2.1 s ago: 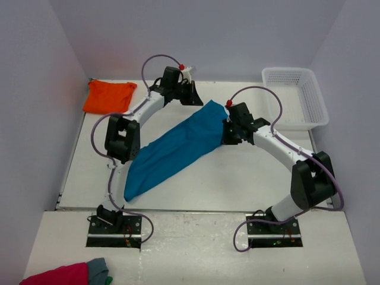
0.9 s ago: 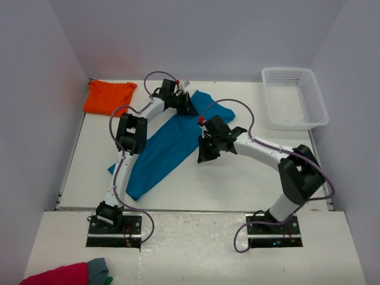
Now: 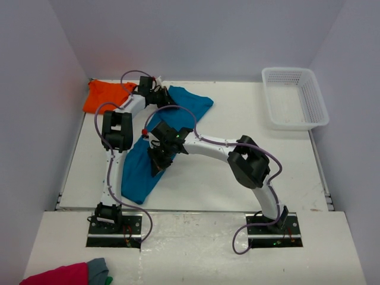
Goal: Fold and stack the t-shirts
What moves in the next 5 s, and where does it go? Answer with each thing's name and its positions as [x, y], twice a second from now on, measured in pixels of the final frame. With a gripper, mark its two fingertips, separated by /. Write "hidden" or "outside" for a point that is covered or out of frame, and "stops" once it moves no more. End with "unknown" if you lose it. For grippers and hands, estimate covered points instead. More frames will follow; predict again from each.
teal t-shirt: [161, 141] [161, 141] [162, 143] [166, 150] [175, 151] [182, 147] [188, 144] stops
robot's left gripper: [179, 108]/[179, 108] [179, 109]/[179, 109] [180, 109]/[180, 109] [184, 112]/[184, 112] [193, 113]/[193, 113] [194, 110]/[194, 110] [189, 105]/[189, 105] [188, 102]/[188, 102] [190, 103]/[190, 103] [187, 82]/[191, 80] [162, 140]/[172, 138]
robot's right gripper: [153, 176]/[153, 176] [148, 185]/[148, 185] [155, 191]/[155, 191] [167, 194]/[167, 194] [179, 195]/[179, 195] [196, 188]/[196, 188] [205, 185]/[205, 185] [208, 186]/[208, 186] [198, 183]/[200, 183] [202, 178]/[207, 177] [205, 200]/[212, 199]

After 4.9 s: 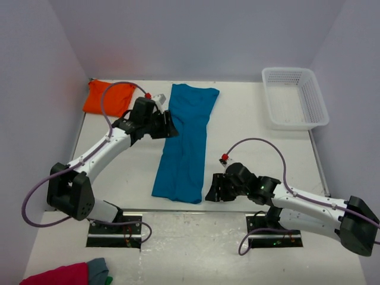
robot's left gripper: [169, 134]/[178, 133] [151, 163]/[161, 161] [151, 164]/[160, 161] [150, 167]/[159, 164] [150, 172]/[159, 169] [147, 185]/[156, 181] [152, 194]/[157, 192] [158, 196]/[158, 196] [158, 195]/[158, 195] [160, 188]/[160, 188] [165, 187]/[165, 187]
robot's right gripper: [205, 198]/[213, 198] [199, 200]/[206, 200] [194, 199]/[202, 199] [196, 198]/[198, 199] [197, 199]/[197, 199] [198, 197]/[198, 197] [199, 197]/[199, 197] [202, 198]/[202, 198] [207, 197]/[207, 197] [206, 197]/[206, 197] [206, 192]/[206, 192]

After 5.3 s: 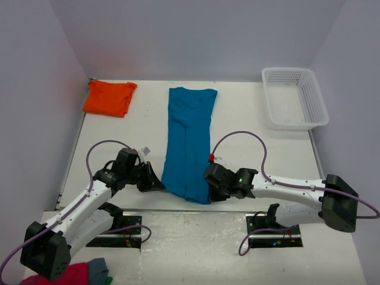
teal t-shirt: [189, 144] [191, 151] [191, 141] [191, 134] [191, 131] [191, 129] stops
robot's left gripper: [164, 188]/[164, 188] [161, 192]/[161, 192] [164, 172]/[164, 172] [175, 140]/[175, 140] [176, 135]/[176, 135] [173, 132]/[177, 130] [161, 97]/[177, 95] [173, 155]/[173, 155] [177, 157]/[177, 157] [176, 163]/[176, 163] [174, 170]/[174, 170]
robot's right gripper: [209, 199]/[209, 199] [212, 208]/[212, 208] [210, 187]/[210, 187] [210, 154]/[210, 154] [209, 144]/[209, 144] [206, 133]/[207, 132] [203, 112]/[220, 109] [200, 136]/[200, 136] [192, 139]/[192, 139] [189, 136]/[189, 136] [201, 114]/[201, 114]

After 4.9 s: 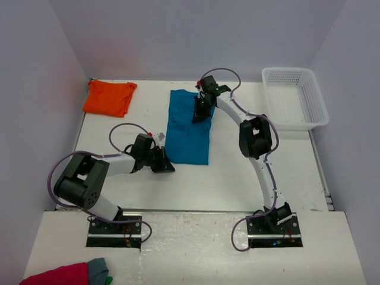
teal t-shirt: [189, 127] [189, 127] [189, 127] [189, 127] [186, 128] [181, 137] [179, 141] stops
robot's left gripper: [174, 170]/[174, 170] [174, 160]/[174, 160] [172, 155]/[172, 155] [170, 157]/[170, 157] [170, 160]/[170, 160] [165, 171]/[165, 171] [165, 155]/[165, 155] [173, 151]/[173, 151] [168, 146]/[168, 146] [166, 148]/[166, 148] [165, 148]/[165, 148]
robot's right gripper: [193, 122]/[193, 122] [202, 113]/[209, 113] [199, 144]/[199, 144] [192, 162]/[192, 162] [193, 166]/[193, 166] [197, 180]/[197, 180] [199, 171]/[201, 171] [195, 147]/[195, 147] [193, 143]/[193, 143] [197, 146]/[197, 146] [198, 140]/[198, 140]

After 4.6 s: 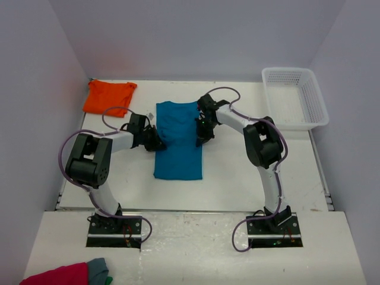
teal t-shirt: [179, 140] [178, 141] [178, 141] [178, 141] [178, 141] [178, 141] [178, 141] [178, 141] [177, 143] [180, 151] [182, 153]
robot's left gripper: [166, 148]/[166, 148] [165, 149]/[165, 149] [163, 149]/[163, 149] [154, 151]/[162, 149] [149, 168]/[158, 166] [149, 172]/[158, 169] [149, 175]/[157, 172] [149, 179]/[157, 176] [157, 175]/[157, 175] [160, 185]/[160, 185] [158, 191]/[158, 191]
robot's right gripper: [198, 146]/[198, 146] [199, 134]/[199, 134] [201, 128]/[207, 128] [209, 166]/[216, 167] [205, 174]/[212, 175] [195, 177]/[202, 177] [196, 178]/[197, 178] [196, 178]/[196, 178] [197, 179]/[197, 179] [204, 186]/[204, 186] [205, 200]/[205, 200]

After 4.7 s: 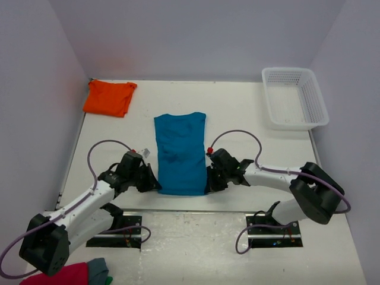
teal t-shirt: [181, 154] [182, 152] [182, 150] [182, 146] [180, 136] [178, 126] stops
robot's left gripper: [161, 187]/[161, 187] [158, 193]/[158, 193] [158, 177]/[158, 177] [164, 137]/[164, 137] [168, 120]/[168, 120] [154, 91]/[156, 90] [157, 106]/[166, 104] [159, 114]/[167, 112] [160, 115]/[168, 113] [162, 116]/[169, 114] [166, 114]/[167, 113]
robot's right gripper: [205, 192]/[205, 192] [206, 202]/[206, 202] [204, 184]/[204, 184] [208, 145]/[208, 145] [201, 118]/[204, 118] [199, 104]/[215, 102] [201, 122]/[216, 120] [198, 123]/[213, 123] [193, 107]/[206, 108] [196, 109]/[204, 110] [199, 113]/[199, 113]

